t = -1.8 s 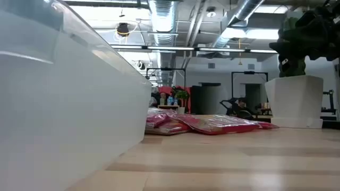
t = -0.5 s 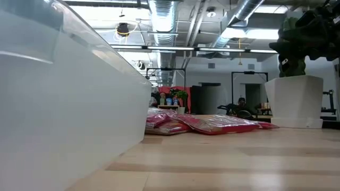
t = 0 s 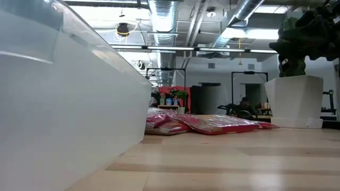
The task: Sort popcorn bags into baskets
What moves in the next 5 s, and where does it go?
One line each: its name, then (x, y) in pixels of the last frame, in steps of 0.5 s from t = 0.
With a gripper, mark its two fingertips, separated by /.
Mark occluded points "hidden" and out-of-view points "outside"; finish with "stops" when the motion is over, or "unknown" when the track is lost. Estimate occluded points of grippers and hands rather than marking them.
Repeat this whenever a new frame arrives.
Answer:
robot's left gripper: (97, 60)/(91, 45) (97, 66)/(98, 48) (97, 63)/(99, 44) (95, 51)/(99, 29) (68, 89)/(85, 84) (66, 99)/(82, 92) (61, 108)/(77, 102) (65, 108)/(80, 103) (60, 124)/(77, 118) (68, 126)/(68, 126) (92, 100)/(92, 100)
robot's right gripper: (283, 37)/(273, 47) (274, 43)/(267, 50) (267, 42)/(264, 54) (267, 42)/(264, 55) (266, 43)/(264, 55) (265, 44)/(263, 56) stops

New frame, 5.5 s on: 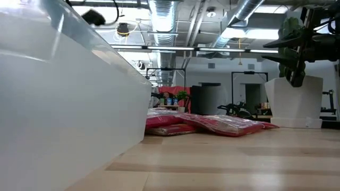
red popcorn bag: (158, 112) (158, 112) (158, 112) (158, 112) (158, 112) (158, 112) (158, 112) (158, 112) (158, 112) (165, 112) (174, 111)
robot's left gripper: (94, 62)/(94, 62) (71, 49)/(71, 49) (17, 52)/(17, 52) outside outside outside/(28, 61) (107, 64)/(118, 56) (127, 87)/(136, 77) (129, 115)/(144, 100) (136, 131)/(144, 123) (154, 113)/(155, 112)

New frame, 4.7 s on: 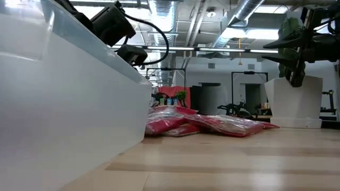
red popcorn bag: (160, 122) (165, 116) (142, 68) (119, 20) (97, 32) hidden (29, 102) (29, 162) stops
red popcorn bag: (169, 111) (176, 111) (168, 112) (159, 114) stops
robot's left gripper: (140, 125)/(141, 124) (160, 105)/(160, 105) (158, 55)/(158, 55) (109, 17)/(109, 17) (59, 16)/(59, 16) (59, 53)/(59, 53) (55, 67)/(66, 54) (61, 79)/(84, 55) (112, 56)/(122, 46) (131, 86)/(142, 80) (137, 109)/(148, 107)

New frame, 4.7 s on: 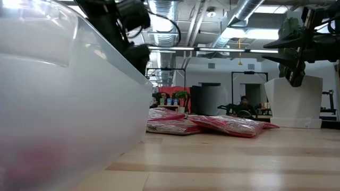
red popcorn bag: (159, 114) (160, 114) (160, 114) (151, 87) hidden hidden hidden hidden (24, 139) (24, 143) (24, 148)
robot's left gripper: (138, 98)/(149, 94) (134, 115)/(143, 112) (139, 115)/(139, 115) (142, 81)/(143, 81) (99, 32)/(99, 32) (0, 12)/(1, 12) outside outside outside outside (94, 53)/(110, 46)

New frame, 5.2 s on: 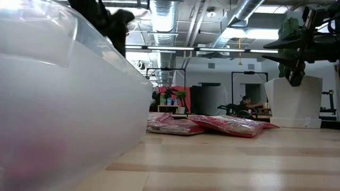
red popcorn bag: (29, 162) (29, 162) (29, 162) (29, 162) (29, 162) (29, 162) (30, 162) (33, 162) (36, 163) stops
red popcorn bag: (24, 149) (24, 149) (24, 149) (24, 149) (24, 149) (24, 149) (25, 149) (28, 149) (31, 150) stops
red popcorn bag: (152, 117) (153, 117) (154, 117) (154, 114) (150, 97) (146, 62) (140, 27) (120, 24) (101, 21) (81, 18) (60, 14)
robot's left gripper: (116, 70)/(131, 61) (116, 106)/(131, 100) (133, 122)/(145, 116) (142, 115)/(143, 115) (141, 77)/(141, 77) (143, 41)/(143, 41) (120, 10)/(120, 10) (69, 1)/(69, 1) (37, 11)/(37, 11) (43, 23)/(43, 23) (46, 26)/(46, 25)

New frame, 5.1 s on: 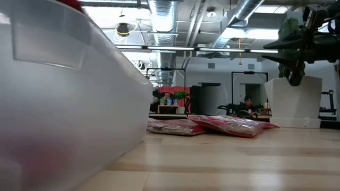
red popcorn bag: (56, 13) (29, 147) stops
robot's left gripper: (46, 28)/(49, 24) (54, 43)/(72, 22) (110, 53)/(122, 45) (120, 95)/(137, 83) (123, 114)/(141, 102) (137, 129)/(146, 123) (144, 119)/(144, 119) (145, 87)/(145, 87) (131, 69)/(131, 69) (113, 91)/(126, 82) (106, 121)/(121, 116)

